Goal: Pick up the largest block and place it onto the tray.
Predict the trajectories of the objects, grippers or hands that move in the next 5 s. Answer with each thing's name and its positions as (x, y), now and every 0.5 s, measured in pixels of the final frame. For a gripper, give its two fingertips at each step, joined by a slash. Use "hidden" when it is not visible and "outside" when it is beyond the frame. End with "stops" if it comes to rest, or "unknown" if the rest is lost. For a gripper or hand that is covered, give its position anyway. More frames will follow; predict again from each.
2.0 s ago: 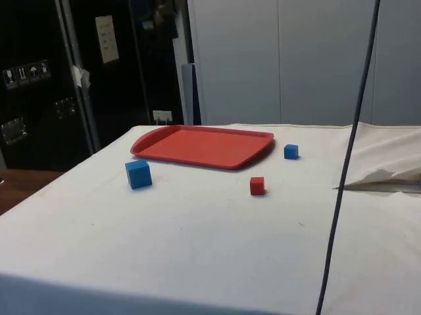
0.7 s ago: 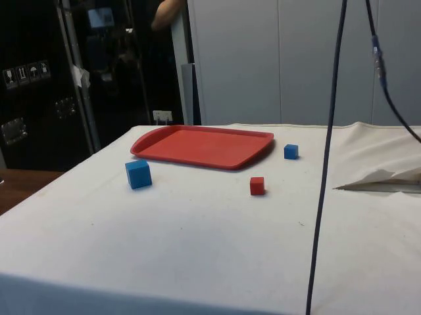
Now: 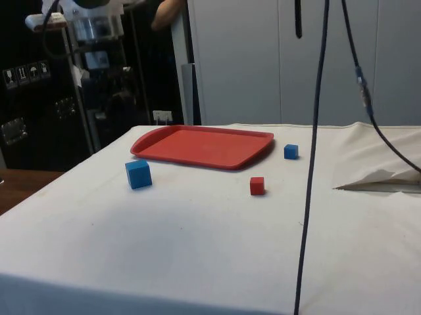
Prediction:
large blue block: (138, 174) (138, 174) (138, 174) (138, 174) (138, 174) (138, 174) (138, 174) (136, 171) (132, 162) (128, 144) (129, 128)
black two-finger gripper: (104, 133)/(132, 121) (101, 148)/(131, 135) (106, 162)/(135, 147) (113, 168)/(142, 153) (119, 174)/(149, 157) (123, 180)/(152, 163) (125, 182)/(151, 167) (129, 179)/(147, 168) (124, 171)/(143, 159) (120, 151)/(139, 141) (122, 134)/(140, 125)

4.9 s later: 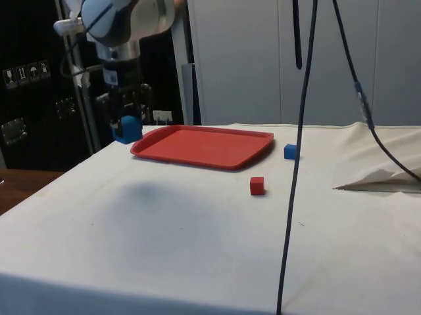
large blue block: (127, 130) (139, 119) (155, 114) (172, 112) (181, 111) (183, 111) (187, 115) (194, 123) (200, 131) (202, 136) (203, 141)
black two-finger gripper: (119, 136)/(138, 127) (132, 125)/(149, 117) (149, 119)/(165, 112) (166, 117)/(182, 109) (175, 116)/(191, 108) (178, 116)/(193, 109) (182, 120)/(197, 112) (188, 128)/(203, 120) (194, 137)/(209, 128) (196, 142)/(211, 133) (196, 145)/(213, 135)

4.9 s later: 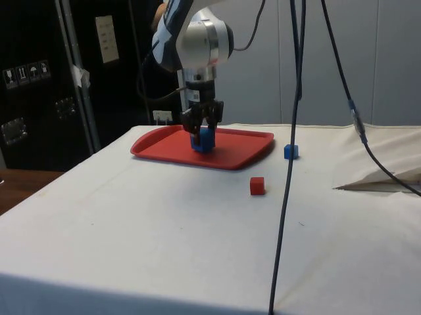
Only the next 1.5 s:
black two-finger gripper: (197, 146)/(212, 136) (192, 144)/(216, 134) (189, 135)/(214, 126) (182, 120)/(209, 112)

